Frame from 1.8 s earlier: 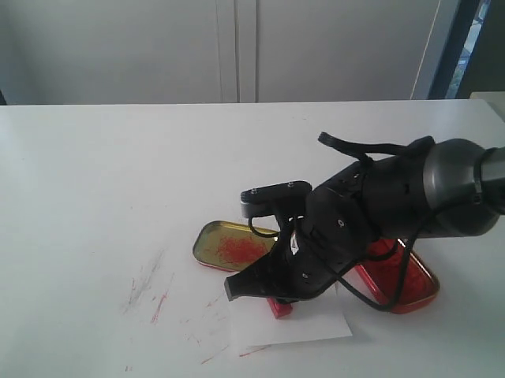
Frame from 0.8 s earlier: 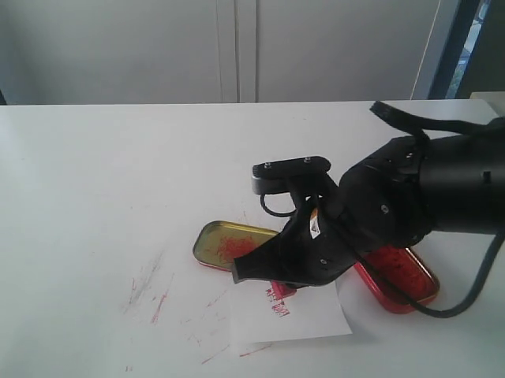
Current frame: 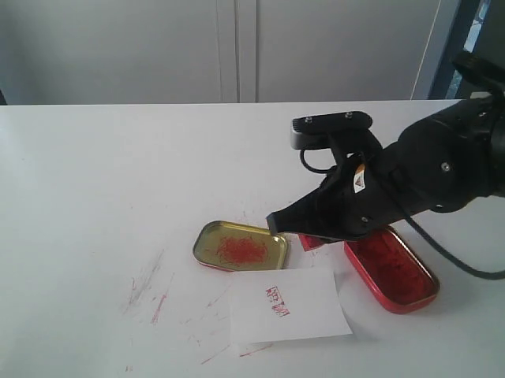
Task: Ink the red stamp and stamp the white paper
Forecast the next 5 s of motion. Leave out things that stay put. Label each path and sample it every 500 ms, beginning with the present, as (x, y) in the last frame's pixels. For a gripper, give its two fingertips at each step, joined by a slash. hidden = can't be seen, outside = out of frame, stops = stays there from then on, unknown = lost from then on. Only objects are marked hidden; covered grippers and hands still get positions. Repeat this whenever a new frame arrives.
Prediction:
red stamp: (314, 235) (348, 207) (348, 180) (320, 157) (317, 182) (319, 202) (322, 206) (327, 208) (331, 210) stops
robot's right gripper: (304, 237)/(313, 234) (343, 211)/(352, 210) (341, 181)/(348, 183) (308, 155)/(313, 160) (301, 190)/(305, 195) (307, 199)/(312, 204) (306, 196)/(317, 209) (318, 201)/(331, 216) (335, 198)/(349, 213) (361, 205)/(362, 205) (413, 218)/(413, 218)

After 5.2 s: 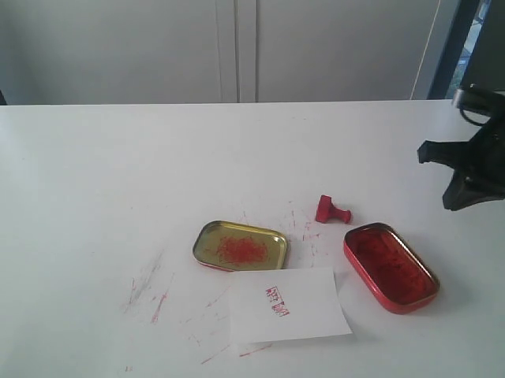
robot's right gripper: (438, 210)/(438, 210) outside outside outside outside outside outside outside outside outside outside

